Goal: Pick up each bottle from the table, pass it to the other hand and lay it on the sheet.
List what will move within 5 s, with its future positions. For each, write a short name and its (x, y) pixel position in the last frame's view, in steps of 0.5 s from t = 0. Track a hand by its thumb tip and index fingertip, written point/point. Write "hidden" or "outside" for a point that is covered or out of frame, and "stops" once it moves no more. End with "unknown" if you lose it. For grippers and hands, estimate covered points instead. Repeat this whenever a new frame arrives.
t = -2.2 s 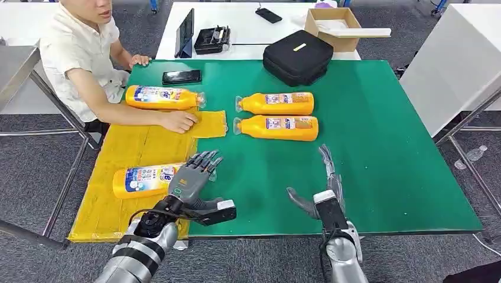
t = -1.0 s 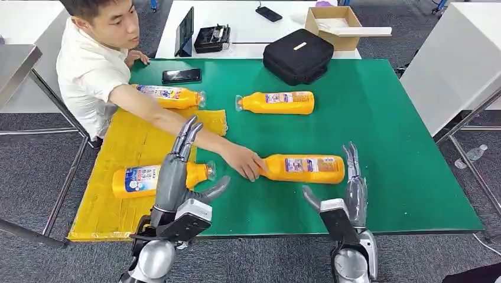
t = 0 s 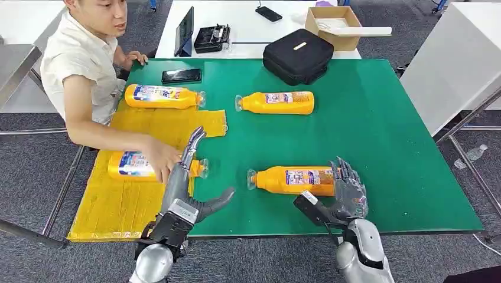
orange detergent bottle: (154, 167) (149, 122) stops
orange detergent bottle: (300, 181) (300, 181) (303, 176) (306, 171) (311, 169) (309, 177) (271, 167) (243, 157) (222, 160) (211, 163) (207, 159)
left robot hand: (233, 189)/(204, 132) (238, 189)/(211, 131) (239, 190)/(212, 131) (241, 190)/(213, 131) (242, 190)/(214, 130) (239, 188)/(210, 131) (236, 194)/(215, 160) (233, 195)/(214, 170) (230, 189)/(205, 159) (226, 179)/(200, 134) (221, 167)/(208, 131)
right robot hand: (312, 195)/(331, 162) (310, 194)/(326, 159) (313, 190)/(326, 158) (317, 185)/(325, 158) (321, 184)/(326, 159) (323, 192)/(324, 168) (286, 188)/(290, 155) (258, 180)/(265, 142) (240, 184)/(246, 145) (228, 188)/(233, 152) (222, 186)/(229, 148)
person's right hand: (180, 155)/(178, 168) (177, 113)/(182, 124) (168, 91)/(173, 100) (159, 69)/(164, 76) (152, 52)/(157, 56) (149, 51)/(154, 55) stops

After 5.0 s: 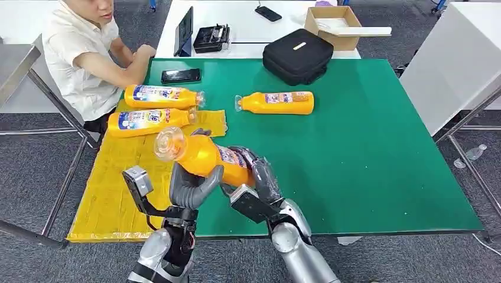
orange detergent bottle: (207, 159) (209, 158) (204, 152) (189, 155) (171, 166) (153, 177) (151, 183) stops
left robot hand: (221, 167)/(208, 131) (221, 167)/(205, 131) (220, 164)/(199, 126) (212, 168)/(191, 130) (201, 177)/(182, 143) (190, 187)/(174, 156) (187, 187)/(180, 156) (187, 185)/(186, 154) (189, 184)/(189, 154) (206, 184)/(212, 145) (222, 183)/(232, 137)
right robot hand: (222, 186)/(229, 148) (223, 186)/(230, 148) (238, 191)/(251, 148) (261, 192)/(281, 148) (283, 190)/(308, 148) (305, 187)/(335, 148) (307, 186)/(337, 148) (306, 187)/(334, 148) (306, 188)/(334, 150) (312, 192)/(341, 154) (316, 196)/(347, 158)
person's right hand: (150, 48)/(155, 52) (150, 47)/(155, 52) (150, 47)/(155, 52) (149, 48)/(154, 53) (149, 49)/(154, 53) (149, 49)/(154, 54) (150, 51)/(155, 55) (152, 52)/(156, 57) (153, 54)/(158, 59) (152, 42)/(156, 47) (169, 42)/(174, 44)

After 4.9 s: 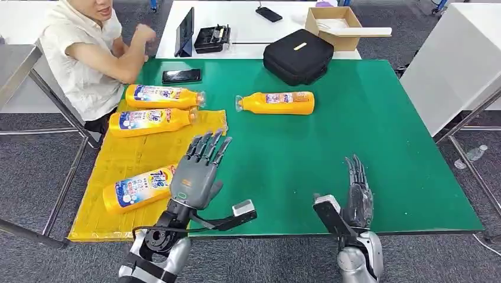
orange detergent bottle: (153, 186) (153, 186) (153, 186) (153, 186) (152, 182) (149, 161) (146, 140) stops
orange detergent bottle: (276, 103) (276, 103) (296, 133) (302, 154) (306, 170) (304, 166) stops
left robot hand: (221, 184)/(231, 138) (242, 190)/(233, 137) (247, 195)/(225, 137) (250, 198)/(229, 139) (252, 199)/(233, 141) (255, 198)/(237, 140) (258, 196)/(240, 138) (258, 196)/(240, 138) (253, 193)/(235, 136) (248, 190)/(229, 133) (247, 189)/(227, 131)
right robot hand: (316, 195)/(347, 158) (315, 202)/(347, 163) (317, 188)/(351, 153) (311, 184)/(340, 151) (306, 179)/(329, 148) (300, 175)/(317, 143) (294, 171)/(305, 139) (294, 171)/(306, 139) (296, 173)/(309, 141) (299, 174)/(311, 144) (302, 176)/(314, 147)
person's right hand: (150, 33)/(155, 38) (241, 99)/(252, 83) (266, 129)/(270, 138) (248, 139)/(254, 144) (228, 144)/(236, 148) (199, 130)/(208, 143) (171, 117)/(179, 138) (145, 69)/(152, 71) (130, 43)/(138, 42) (136, 41)/(143, 43) (145, 45)/(152, 48)
person's left hand: (135, 61)/(147, 59) (129, 65)/(143, 62) (128, 65)/(142, 62) (128, 66)/(142, 63) (128, 67)/(141, 63) (127, 68)/(140, 63) (127, 69)/(139, 63) (127, 71)/(141, 65) (120, 73)/(132, 72) outside outside

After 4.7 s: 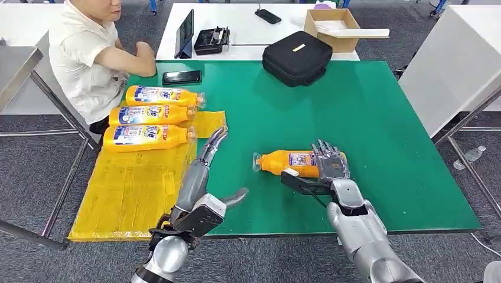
orange detergent bottle: (302, 163) (304, 163) (320, 156) (325, 155) (283, 158) (260, 150) (232, 147) (223, 146) (220, 147) (215, 147) (216, 148)
left robot hand: (247, 189)/(227, 131) (247, 189)/(227, 131) (250, 191)/(229, 133) (248, 188)/(225, 130) (243, 186)/(222, 160) (238, 182)/(221, 162) (240, 181)/(219, 154) (240, 177)/(217, 150) (238, 169)/(212, 143) (233, 149)/(208, 118) (235, 148)/(221, 124)
right robot hand: (301, 175)/(312, 145) (304, 177)/(315, 149) (323, 170)/(335, 149) (330, 170)/(343, 150) (291, 186)/(300, 154) (269, 180)/(278, 146) (245, 178)/(251, 140) (236, 177)/(240, 140) (234, 180)/(236, 142) stops

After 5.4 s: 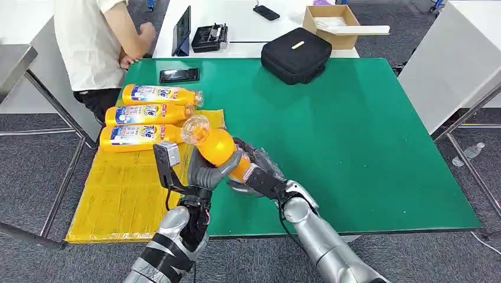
orange detergent bottle: (221, 150) (191, 145) (161, 141) (126, 156) (126, 172) (142, 184) (149, 182) (154, 178) (159, 173) stops
left robot hand: (240, 152)/(235, 139) (215, 156)/(207, 129) (190, 160)/(179, 119) (153, 177)/(154, 138) (149, 193)/(155, 158) (163, 201)/(169, 168) (169, 198)/(175, 166) (173, 193)/(178, 161) (176, 187)/(181, 156) (177, 186)/(182, 155) (184, 194)/(195, 159)
right robot hand: (229, 182)/(240, 144) (264, 185)/(285, 147) (300, 188)/(329, 151) (323, 185)/(360, 151) (326, 183)/(364, 149) (320, 185)/(357, 150) (319, 184)/(356, 150) (320, 182)/(356, 148) (322, 180)/(357, 147) (323, 179)/(359, 146) (333, 191)/(368, 159)
person's right hand: (148, 26)/(154, 31) (159, 22)/(165, 27) (170, 19)/(176, 23) (172, 18)/(179, 21) (172, 18)/(179, 21) (173, 15)/(180, 20) (171, 16)/(178, 22) (168, 18)/(174, 24) (166, 19)/(171, 25) (163, 41)/(167, 53) (160, 43)/(164, 54)

